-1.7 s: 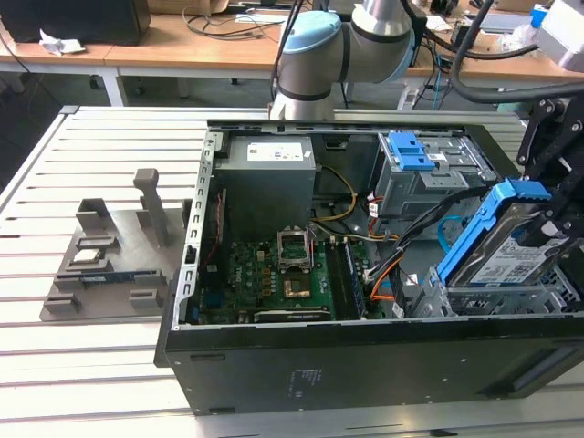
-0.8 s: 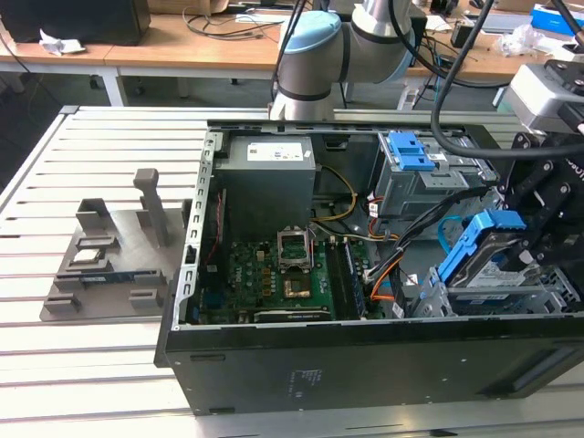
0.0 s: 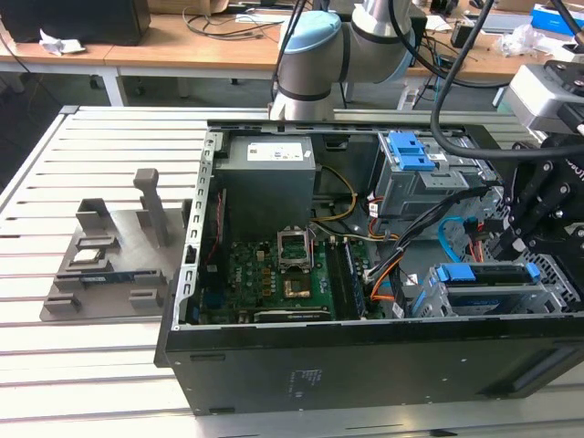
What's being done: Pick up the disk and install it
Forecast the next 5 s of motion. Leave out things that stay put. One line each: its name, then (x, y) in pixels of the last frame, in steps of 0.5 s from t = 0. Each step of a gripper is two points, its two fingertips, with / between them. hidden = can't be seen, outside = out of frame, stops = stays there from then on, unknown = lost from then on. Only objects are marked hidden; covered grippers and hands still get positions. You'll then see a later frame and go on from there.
black robot gripper: (498, 259)/(493, 248) (502, 257)/(497, 247) (506, 255)/(500, 246) (510, 253)/(504, 245) (515, 250)/(510, 243) (521, 248)/(516, 240) (521, 243)/(516, 235) (518, 238)/(513, 229) (509, 235)/(504, 226) (499, 232)/(495, 223) (493, 230)/(489, 221)

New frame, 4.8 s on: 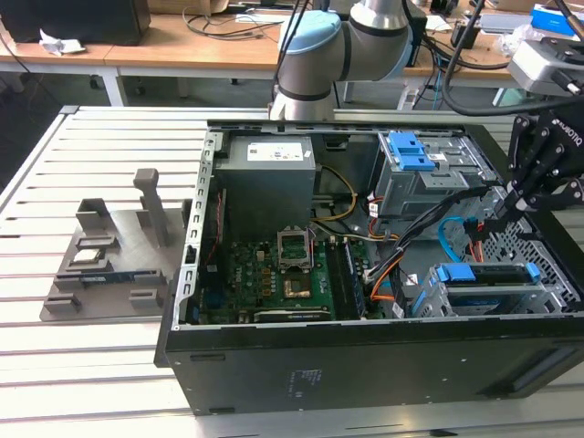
power cable with black connector: (484, 235) (484, 235) (484, 235) (484, 235) (484, 235) (485, 238) (487, 241) (488, 244) (490, 247) (493, 250) (496, 253)
black robot gripper: (494, 230)/(489, 221) (493, 231)/(488, 222) (491, 231)/(488, 223) (490, 232)/(487, 224) (489, 233)/(486, 225) (491, 237)/(489, 230) (494, 243)/(491, 236) (497, 249)/(494, 242) (500, 255)/(497, 248) (504, 261)/(500, 254) (508, 268)/(504, 260)

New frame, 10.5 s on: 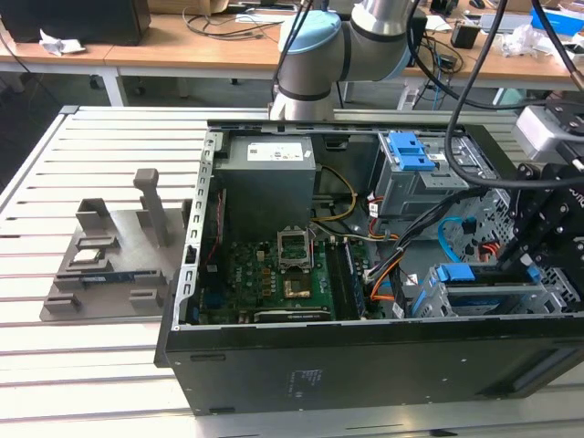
black robot gripper: (502, 272)/(498, 265) (507, 261)/(503, 253) (512, 249)/(507, 241) (516, 239)/(511, 231) (518, 235)/(513, 227) (520, 231)/(515, 223) (521, 227)/(516, 219) (521, 227)/(516, 219) (521, 229)/(516, 218) (522, 235)/(515, 214) (490, 233)/(484, 211)

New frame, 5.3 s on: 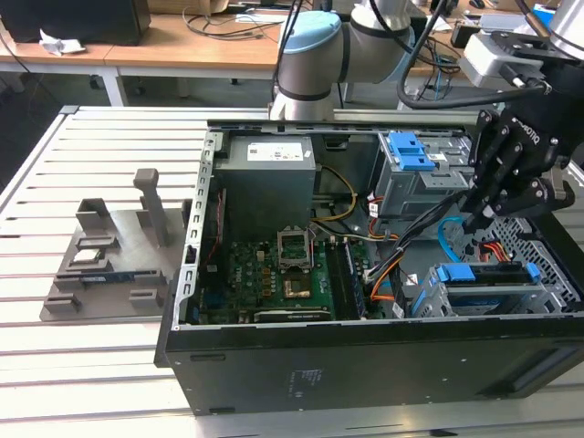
blue SATA cable: (452, 235) (452, 235) (452, 236) (453, 236) (455, 240) (459, 243) (464, 244) (467, 245) stops
black robot gripper: (466, 231)/(461, 209) (465, 233)/(459, 212) (464, 234)/(459, 217) (464, 234)/(462, 226) (467, 246)/(465, 239) (472, 257)/(470, 249) (481, 264)/(478, 257) (488, 271)/(485, 263) stops

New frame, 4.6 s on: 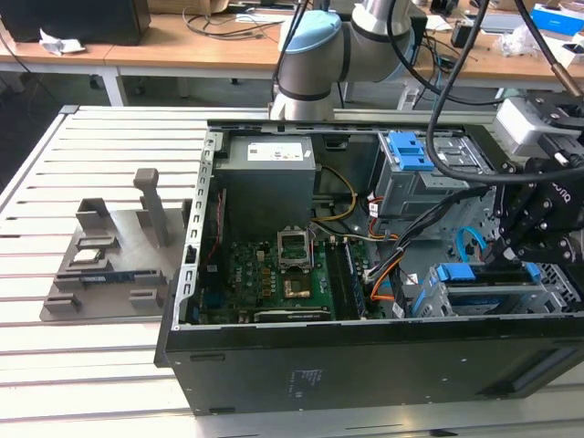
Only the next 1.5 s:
black robot gripper: (487, 270)/(485, 263) (487, 270)/(484, 263) (490, 264)/(487, 256) (496, 253)/(492, 245)

